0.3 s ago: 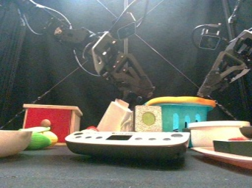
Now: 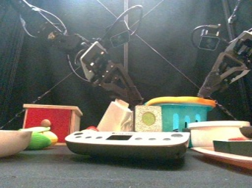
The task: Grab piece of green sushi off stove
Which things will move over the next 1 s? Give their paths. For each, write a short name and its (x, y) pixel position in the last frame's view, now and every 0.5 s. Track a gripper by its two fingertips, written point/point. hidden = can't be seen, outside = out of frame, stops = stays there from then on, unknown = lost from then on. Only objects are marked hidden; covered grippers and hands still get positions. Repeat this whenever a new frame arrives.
left gripper: (141, 108)/(139, 104) (139, 119)/(138, 113) (138, 126)/(137, 119)

